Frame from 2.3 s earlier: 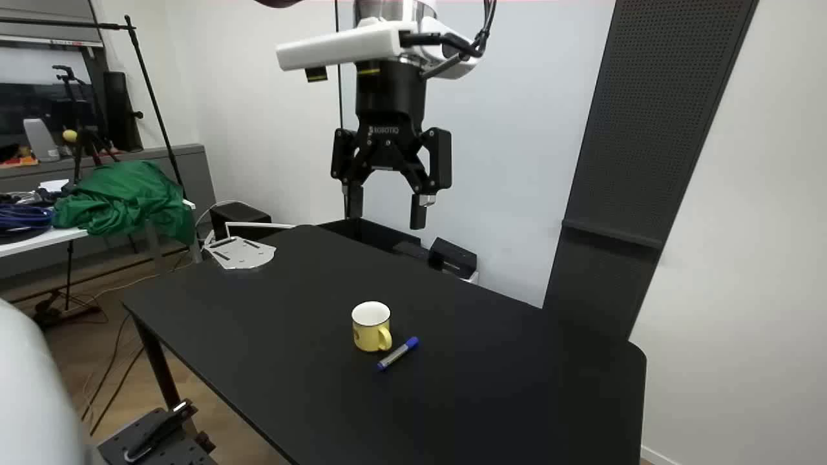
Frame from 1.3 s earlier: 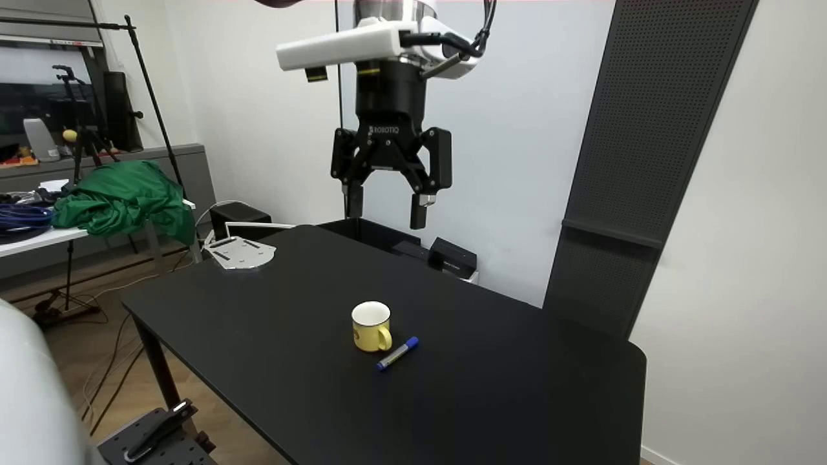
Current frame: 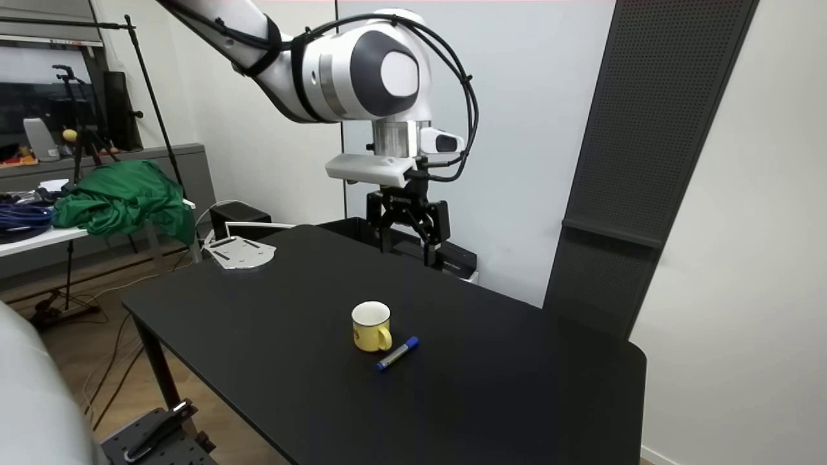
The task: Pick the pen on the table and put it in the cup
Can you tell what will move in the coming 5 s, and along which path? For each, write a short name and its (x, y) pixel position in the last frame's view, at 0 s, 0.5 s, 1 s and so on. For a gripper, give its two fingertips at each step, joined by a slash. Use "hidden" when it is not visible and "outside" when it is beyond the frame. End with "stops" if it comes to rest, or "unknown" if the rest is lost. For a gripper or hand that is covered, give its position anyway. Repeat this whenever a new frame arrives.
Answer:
gripper: (429, 262)/(388, 251) (427, 266)/(388, 254) (426, 326)/(391, 309) (427, 337)/(392, 320) (433, 337)/(401, 320) (426, 351)/(399, 332) (427, 356)/(403, 335) (427, 355)/(403, 336) (426, 361)/(403, 343) (419, 361)/(406, 351) (414, 357)/(409, 353)

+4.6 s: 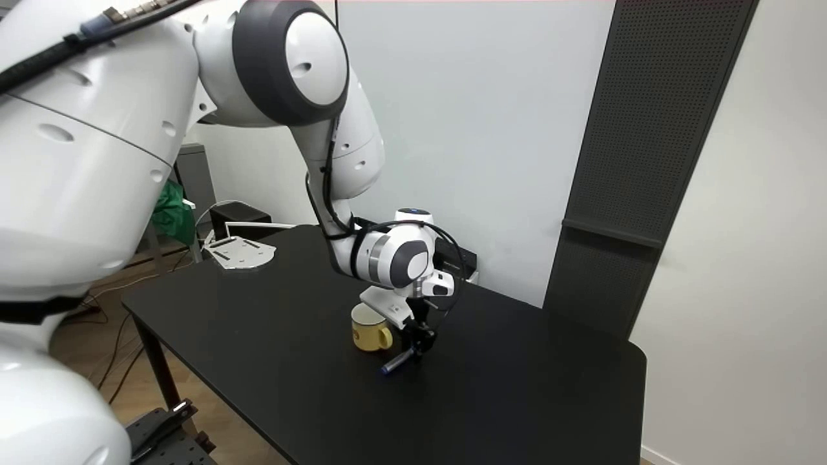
blue-capped marker pen: (402, 358) (402, 355) (410, 329) (392, 303) (347, 301) (320, 294) (320, 294) (319, 293) (332, 292) (346, 291) (353, 291)
gripper: (418, 360)/(407, 351) (414, 356)/(409, 352) (422, 330)/(417, 326) (403, 302)/(398, 299) (353, 308)/(348, 305) (332, 304)/(327, 301) (333, 302)/(327, 299) (330, 305)/(325, 301) (338, 305)/(333, 301) (355, 302)/(350, 299) (362, 303)/(356, 300)

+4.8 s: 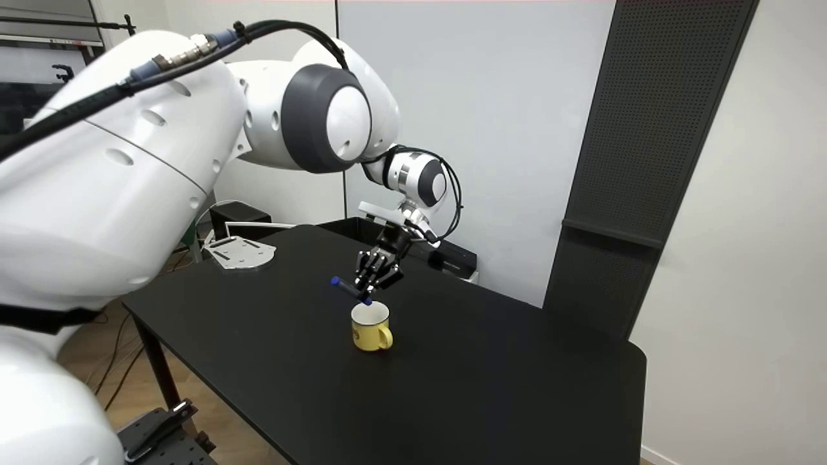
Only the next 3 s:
blue-capped marker pen: (351, 291) (355, 292) (359, 294) (360, 294) (358, 292) (361, 305) (366, 322)

